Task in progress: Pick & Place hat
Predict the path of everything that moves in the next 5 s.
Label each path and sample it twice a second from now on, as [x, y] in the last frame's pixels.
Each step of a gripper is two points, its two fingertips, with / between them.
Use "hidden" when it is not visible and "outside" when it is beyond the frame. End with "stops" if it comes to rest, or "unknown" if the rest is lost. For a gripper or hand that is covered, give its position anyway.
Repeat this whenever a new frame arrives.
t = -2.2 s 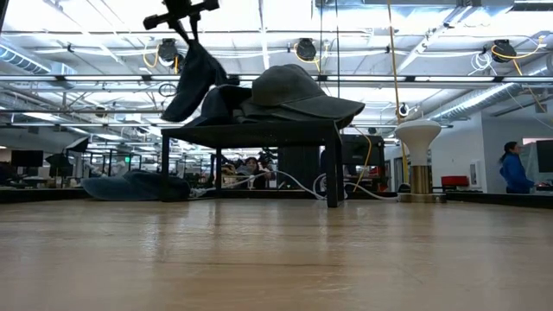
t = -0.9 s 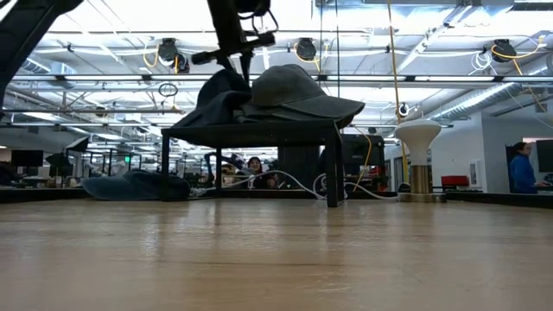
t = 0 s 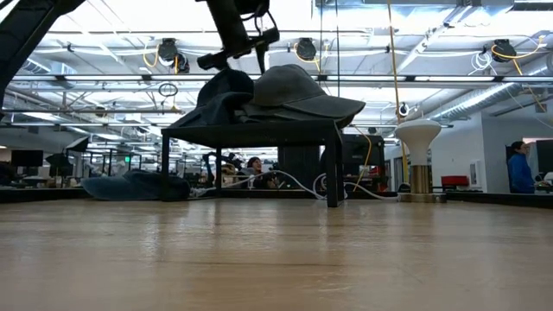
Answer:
dark navy baseball cap: [219, 98] [219, 98] [219, 98] [219, 98] [219, 98] [219, 98] [218, 96] [208, 119] [204, 144] [197, 150] [185, 156]
robot's left gripper: [243, 91]/[265, 82] [233, 58]/[254, 44] [181, 56]/[202, 51] [149, 68]/[176, 67] [150, 103]/[174, 105] [147, 133]/[172, 137] [126, 159]/[156, 166] [118, 172]/[150, 176] [122, 172]/[151, 176] [106, 166]/[136, 174] [103, 161]/[127, 169]

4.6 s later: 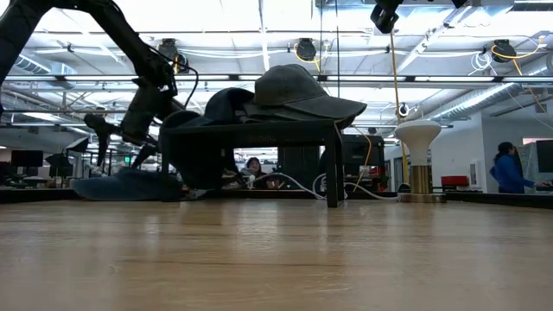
dark navy baseball cap: [195, 150] [182, 157] [162, 173] [161, 174] [161, 174] [150, 172] [153, 102] [191, 16] [235, 3] [280, 8] [294, 3]
robot's left gripper: [99, 162]/[127, 172] [103, 157]/[126, 165] [111, 134]/[130, 136] [120, 137]/[145, 140] [120, 154]/[142, 159] [125, 152]/[127, 152] [134, 93]/[135, 93] [167, 19]/[167, 18] outside outside outside

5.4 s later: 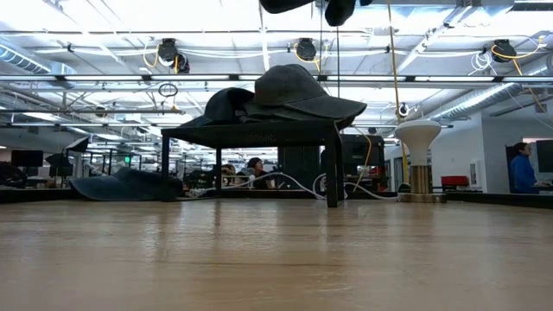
dark navy baseball cap: [305, 0] [290, 2] [281, 4] [289, 1] [291, 0] [302, 0] [298, 5] [259, 21] [237, 41] [229, 50] [220, 58]
robot's right gripper: outside outside outside outside outside outside outside outside [225, 14]/[225, 14] outside outside

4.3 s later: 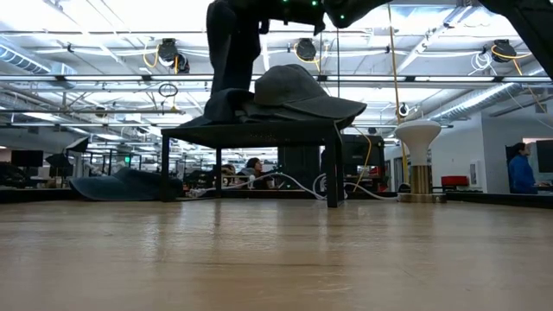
dark navy baseball cap: [232, 48] [223, 55] [214, 62] [218, 73] [223, 85] [223, 90] [226, 88] [230, 85] stops
robot's left gripper: outside outside outside outside outside outside outside outside outside [150, 9]/[179, 1] [148, 74]/[174, 68]
robot's right gripper: [226, 0]/[226, 0] outside [212, 4]/[212, 4] [210, 34]/[210, 34] [233, 55]/[233, 55] [234, 68]/[234, 69] [239, 54]/[247, 67] [284, 34]/[291, 47] outside outside outside

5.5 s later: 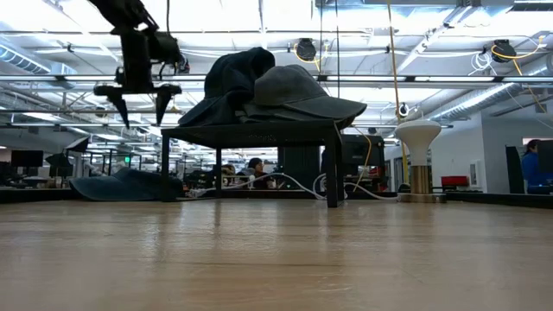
dark blue baseball cap: [127, 185] [127, 185] [127, 185] [130, 184] [134, 149] [137, 105] [181, 57] [222, 16] [243, 6] [249, 4] [249, 5]
robot's left gripper: [133, 128]/[161, 124] [110, 139]/[142, 145] [99, 171]/[135, 177] [110, 175]/[127, 177] [123, 145]/[124, 144] [127, 102]/[127, 102] [177, 48]/[177, 48] [208, 18]/[208, 18] [234, 2]/[234, 2] outside outside

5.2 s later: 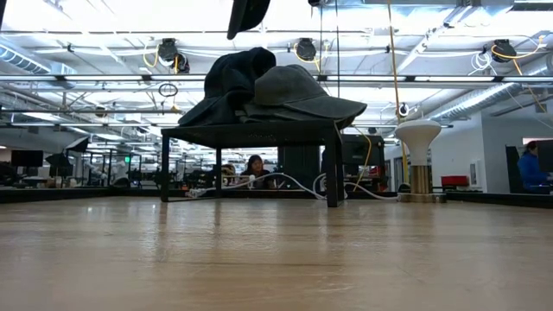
dark blue baseball cap: [250, 4] [302, 4] [315, 2] [289, 3] [248, 10] [226, 19] [221, 39] [212, 64] [211, 72] [210, 79] [211, 88]
robot's right gripper: outside outside outside outside outside outside outside [213, 17]/[213, 17] [218, 23]/[218, 23] [225, 34]/[225, 34] [240, 51]/[240, 51]

